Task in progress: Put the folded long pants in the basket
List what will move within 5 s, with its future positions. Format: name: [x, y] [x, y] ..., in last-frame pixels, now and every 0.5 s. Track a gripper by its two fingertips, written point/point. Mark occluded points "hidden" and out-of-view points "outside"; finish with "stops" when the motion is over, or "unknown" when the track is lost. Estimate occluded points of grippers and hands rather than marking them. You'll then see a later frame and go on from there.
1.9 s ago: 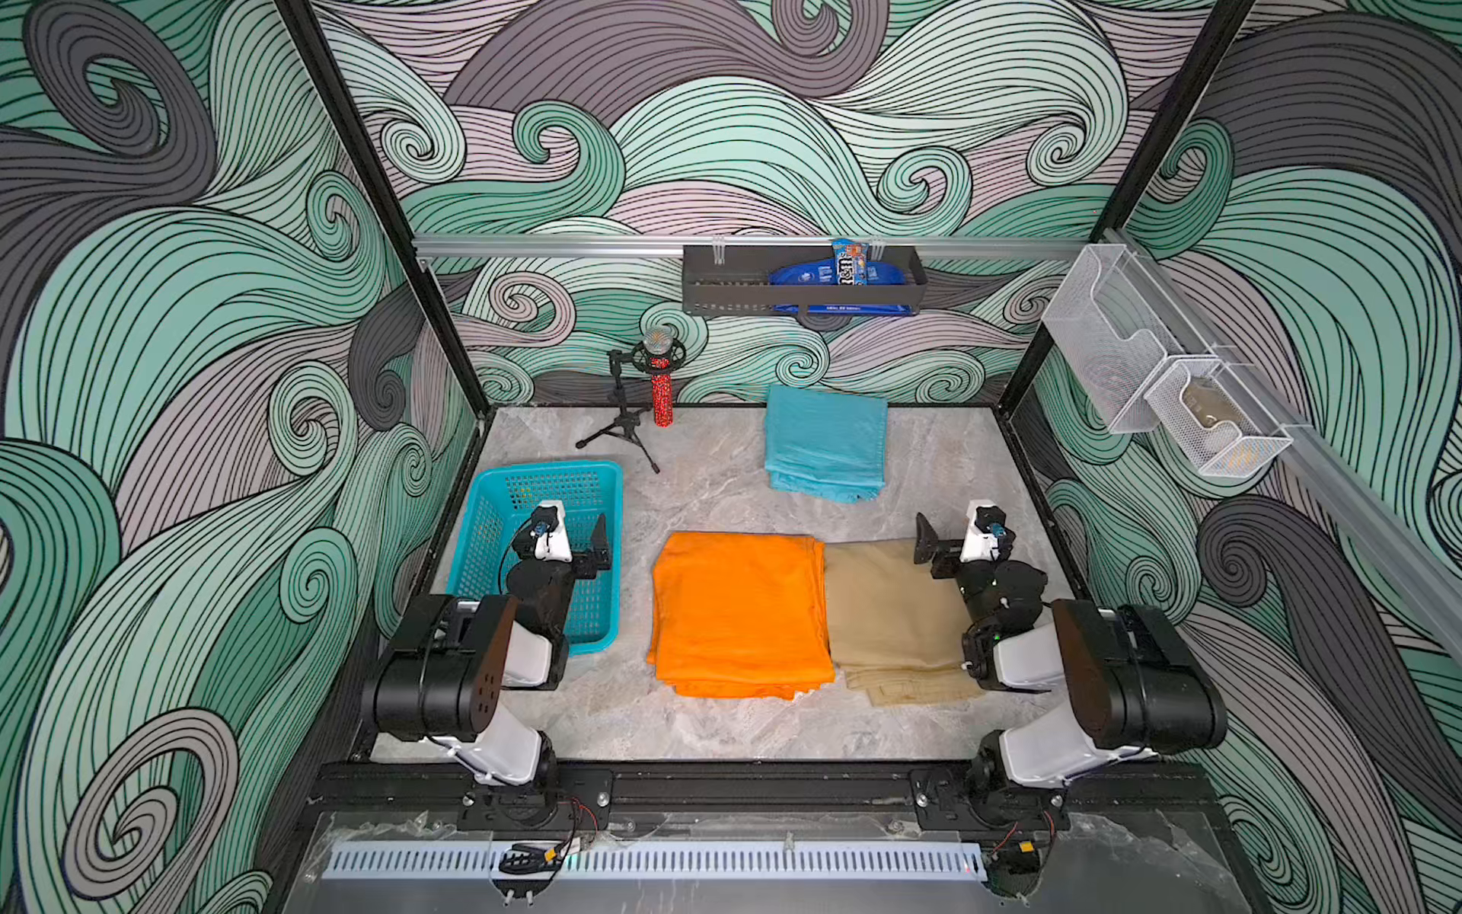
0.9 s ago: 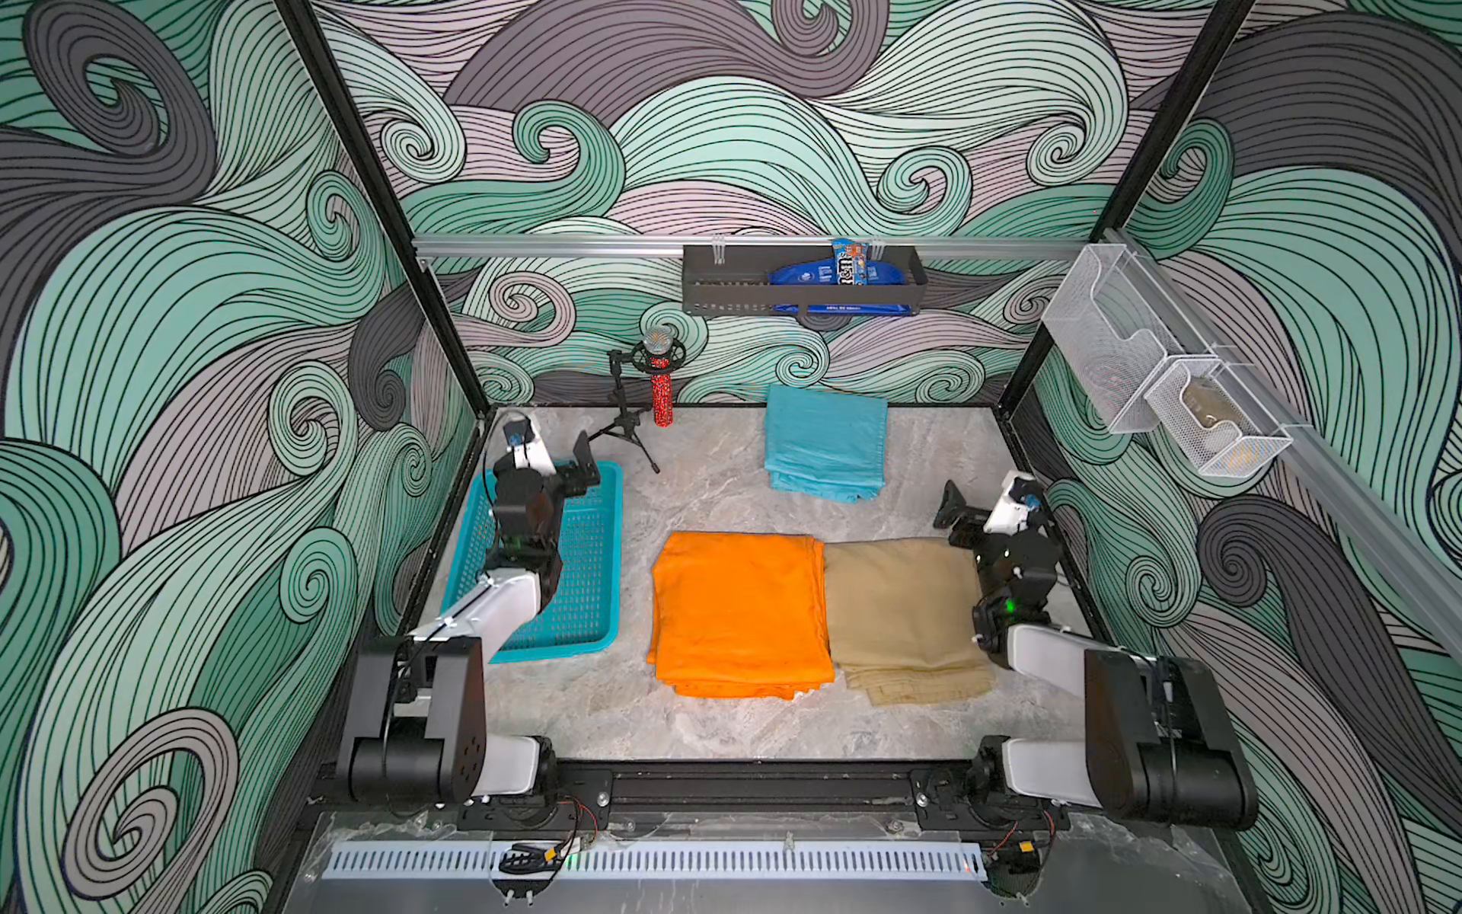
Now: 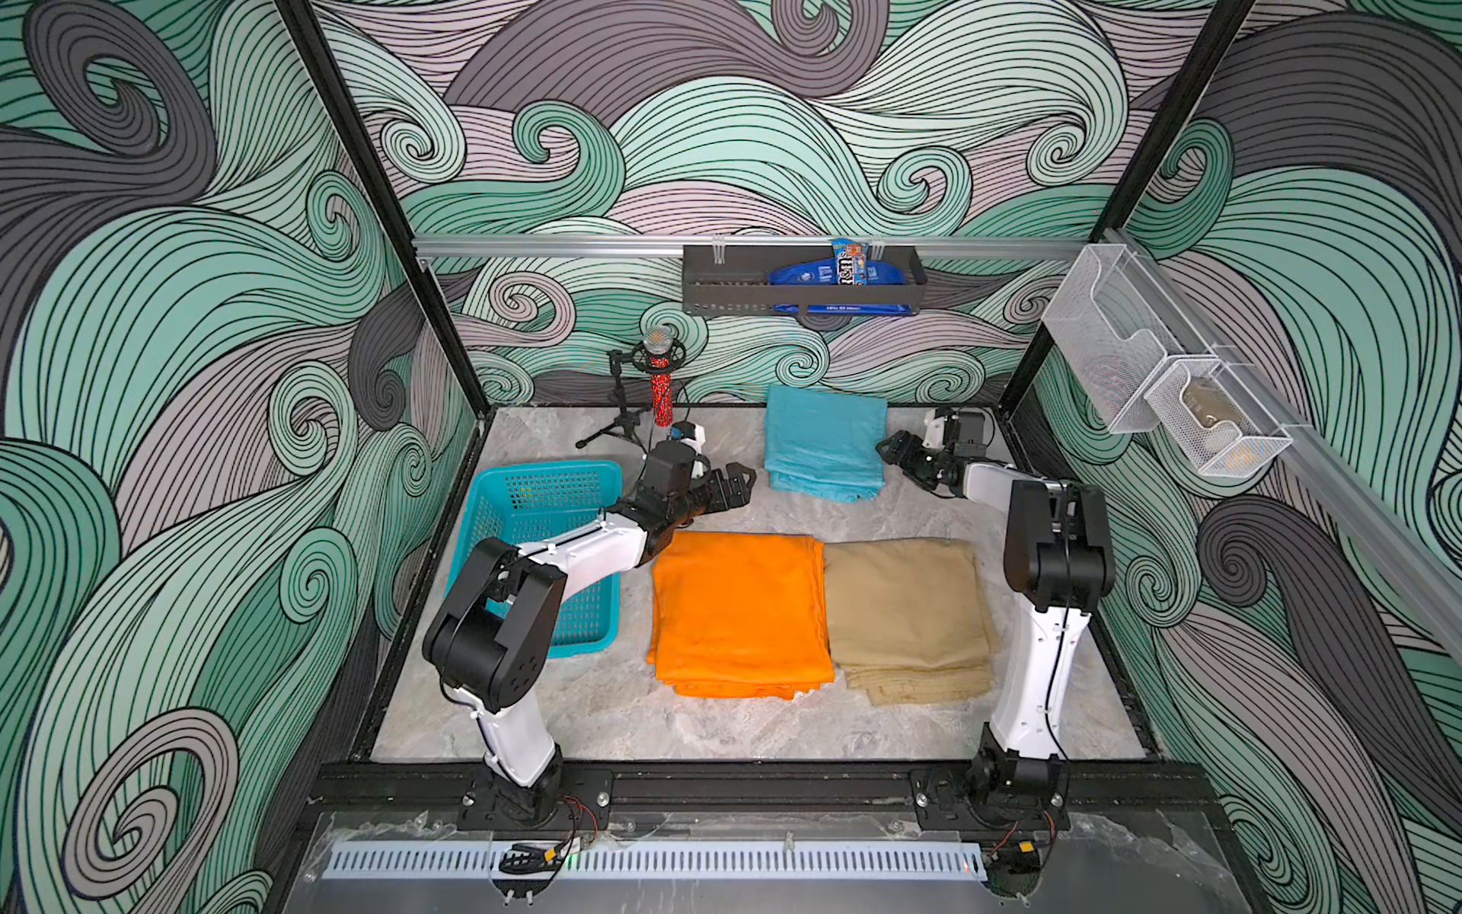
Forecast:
teal folded pants: [825, 441] [813, 441] [818, 468] [816, 477] [820, 471] [776, 465] [696, 464] [594, 497] [561, 531] [547, 555] [546, 561]
robot's left gripper: [710, 484]/[754, 475] [712, 486]/[755, 477] [730, 478]/[771, 470] [750, 500]/[784, 491] [779, 493]/[783, 491] [766, 446]/[771, 445] [660, 479]/[666, 478] [546, 506]/[553, 505] [506, 527]/[514, 526] [446, 532]/[514, 516] [493, 468]/[559, 451]
robot's right gripper: [878, 446]/[902, 464] [848, 459]/[858, 467] [859, 487]/[862, 489] [856, 501]/[859, 502] [856, 488]/[859, 490] [833, 452]/[836, 454] [725, 494]/[728, 494] [621, 510]/[625, 509] [583, 541]/[587, 540] [546, 553]/[595, 550] [581, 511]/[631, 502]

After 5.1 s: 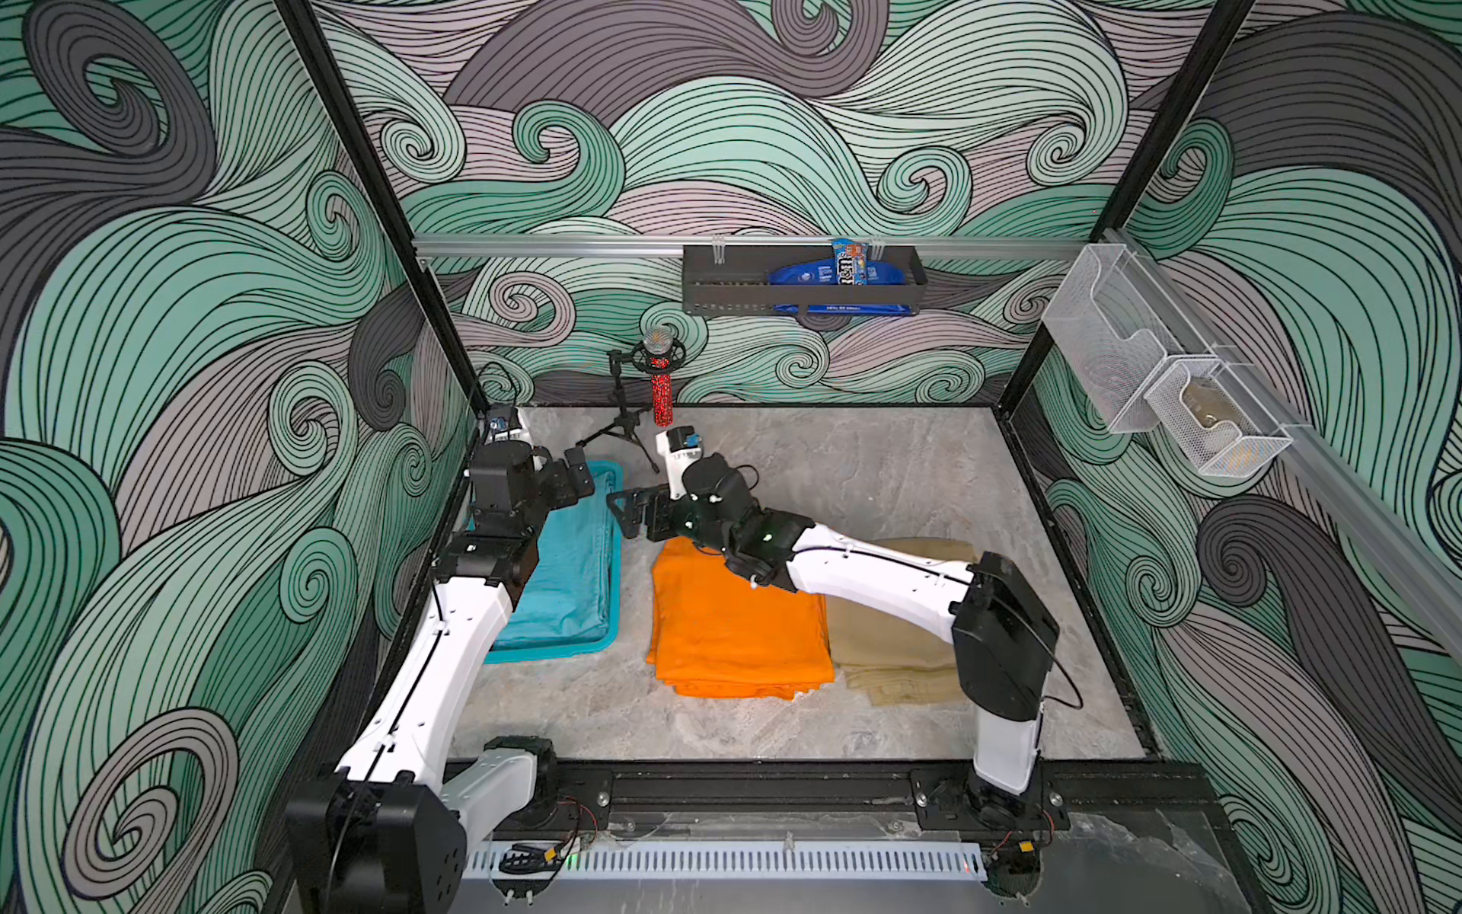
orange folded pants: [740, 615] [740, 615] [740, 615] [740, 615] [740, 615] [740, 615] [740, 609] [740, 598] [749, 578] [758, 577] [754, 558]
khaki folded pants: [909, 619] [909, 619] [913, 608] [921, 585] [918, 569] stops
robot's left gripper: [519, 468]/[579, 451] [651, 496]/[697, 486] [706, 562]/[750, 553] [708, 560]/[752, 551] [693, 562]/[740, 555] [665, 583]/[712, 572] [666, 587]/[712, 574] [660, 580]/[706, 567] [668, 570]/[712, 559] [706, 572]/[720, 570] [719, 536]/[727, 534]
robot's right gripper: [610, 498]/[659, 489] [760, 565]/[804, 559] [834, 571]/[876, 585] [871, 536]/[913, 556] [822, 521]/[863, 527] [786, 589]/[829, 595] [772, 587]/[804, 596] [785, 576]/[790, 577] [800, 554]/[805, 555] [803, 556]/[808, 557] [792, 536]/[797, 537]

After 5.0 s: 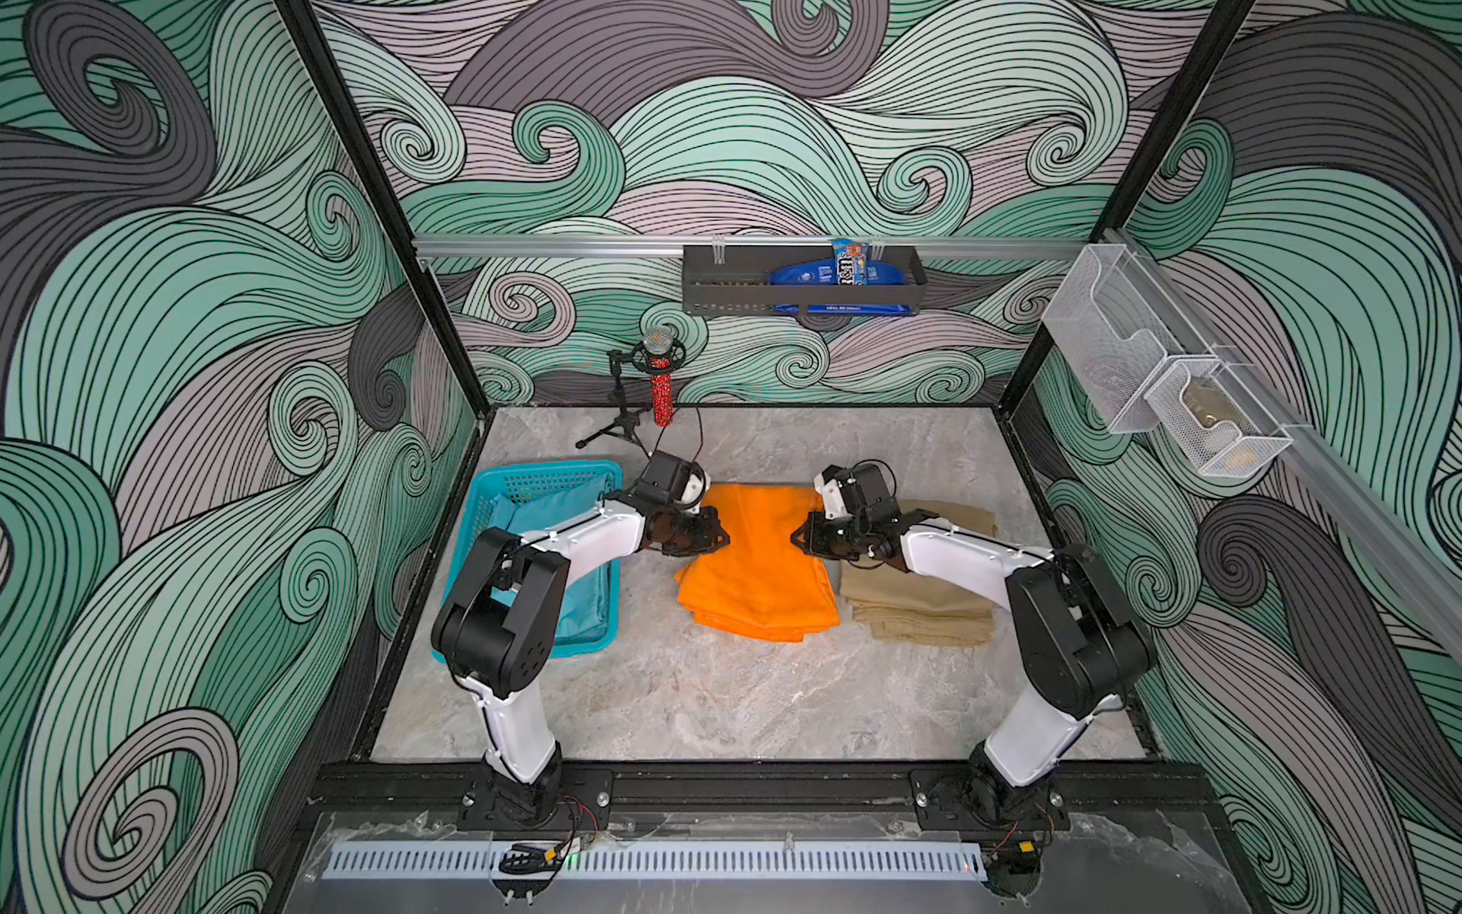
orange folded pants: [758, 562] [692, 507] [594, 500] [546, 537] [530, 559] [532, 562] [534, 562] [537, 562] [539, 567] [626, 560] [637, 560]
teal plastic basket: [535, 560] [535, 560] [535, 560] [535, 560] [535, 560] [535, 560] [535, 560] [535, 560] [537, 569] [631, 560] [642, 558]
robot's left gripper: [720, 542]/[727, 541] [648, 493]/[656, 491] [547, 486]/[556, 483] [497, 513]/[507, 509] [441, 518]/[500, 497] [502, 484]/[551, 455] [557, 486]/[596, 461] [559, 484]/[597, 458] [561, 488]/[599, 462] [607, 489]/[643, 467] [664, 477]/[702, 462]
robot's right gripper: [793, 539]/[798, 540] [737, 488]/[743, 488] [642, 484]/[648, 483] [598, 521]/[604, 521] [571, 537]/[613, 526] [632, 512]/[663, 507] [614, 552]/[628, 550] [610, 558]/[622, 558] [614, 555]/[617, 556] [707, 539]/[709, 541] [712, 529]/[721, 534]

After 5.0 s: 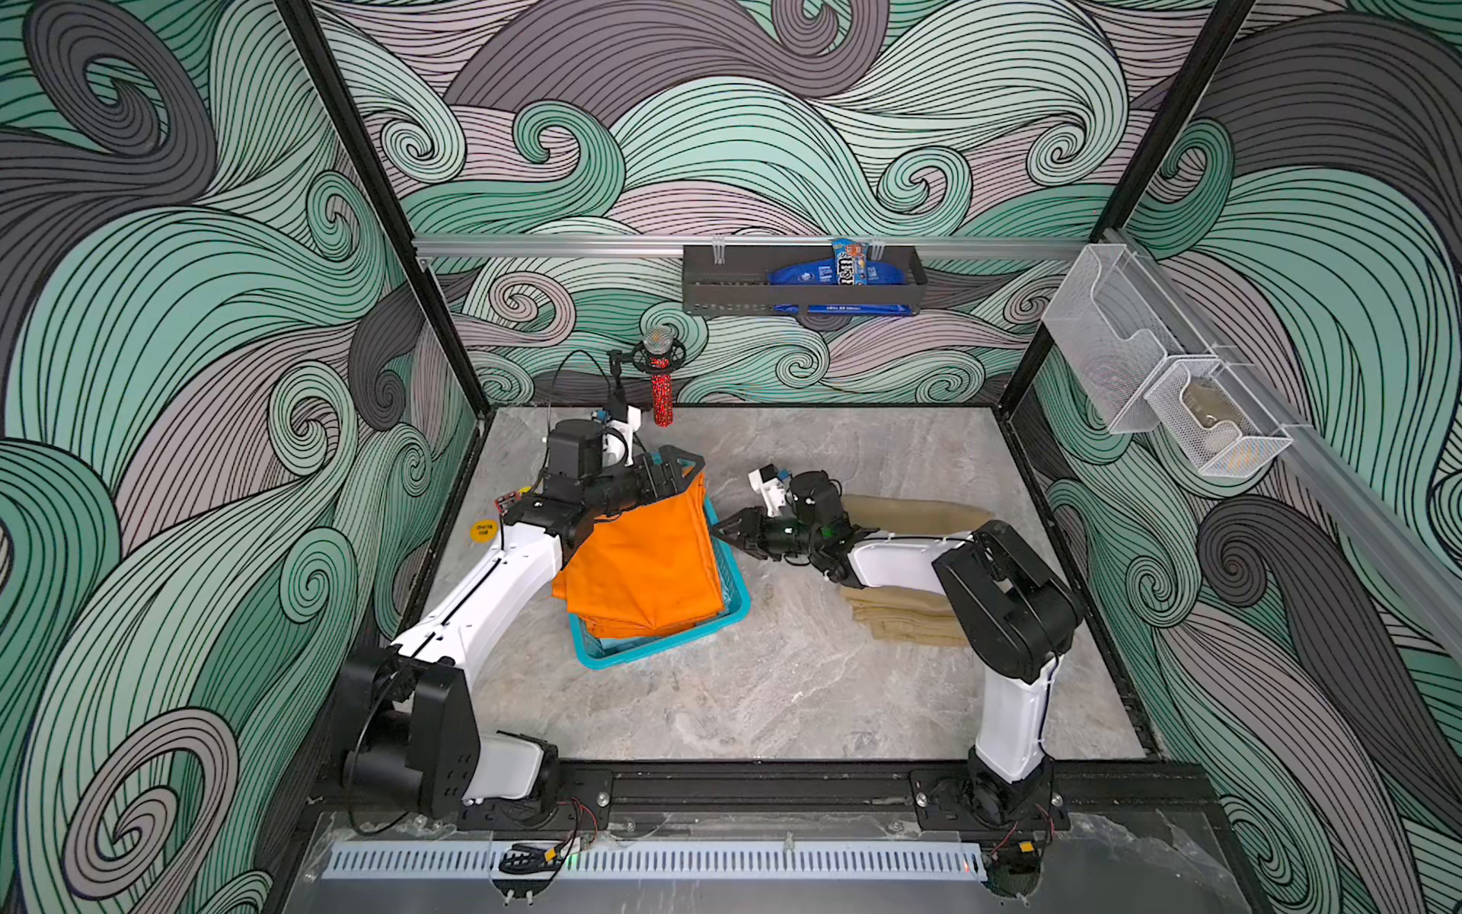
khaki folded pants: [918, 569] [918, 569] [918, 569] [880, 558] [863, 553] [863, 553] [864, 552] [867, 532] [817, 467] [670, 489] [646, 551]
robot's left gripper: [664, 477]/[702, 462] [772, 486]/[814, 480] [820, 531]/[865, 529] [775, 526]/[819, 518] [774, 540]/[817, 532] [804, 550]/[839, 543] [827, 549]/[832, 548] [841, 521]/[848, 519] [787, 451]/[794, 449] [624, 486]/[632, 483] [598, 552]/[607, 548]
robot's right gripper: [712, 529]/[721, 534] [825, 487]/[859, 508] [903, 533]/[936, 560] [846, 518]/[878, 541] [915, 512]/[949, 538] [892, 539]/[921, 560] [893, 552]/[897, 554] [892, 517]/[897, 520] [836, 452]/[842, 454] [691, 478]/[697, 477] [673, 537]/[679, 535]

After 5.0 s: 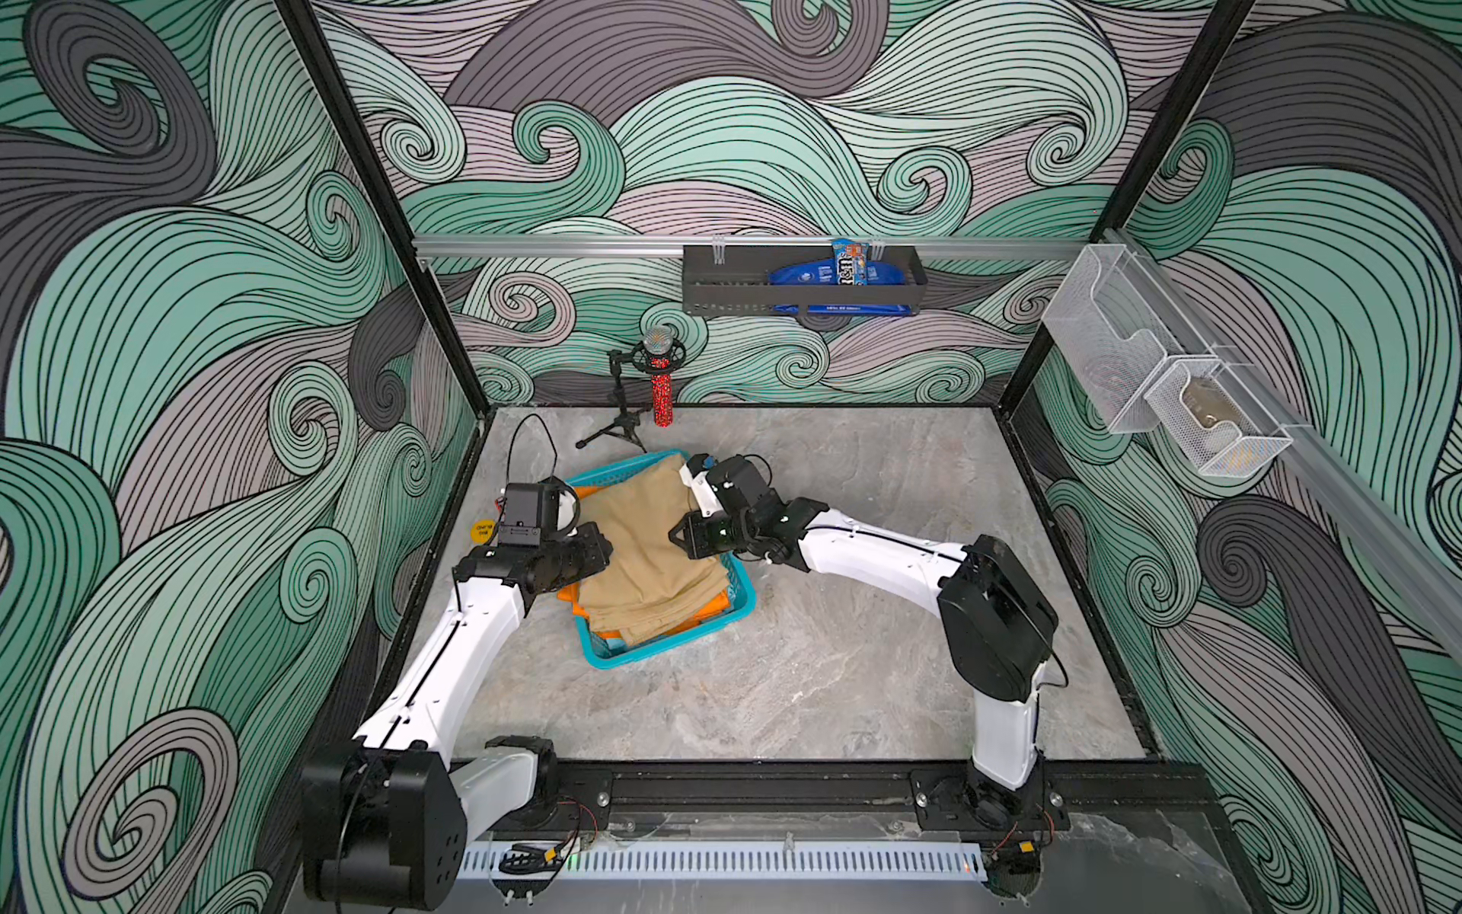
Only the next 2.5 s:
robot's left gripper: [599, 551]/[607, 547] [571, 525]/[616, 506] [533, 443]/[588, 430] [521, 495]/[575, 489] [558, 492]/[605, 498] [560, 509]/[615, 516]
robot's right gripper: [672, 535]/[679, 534] [672, 524]/[703, 516] [799, 442]/[851, 439] [929, 496]/[984, 506] [921, 515]/[977, 518] [923, 516]/[980, 517]

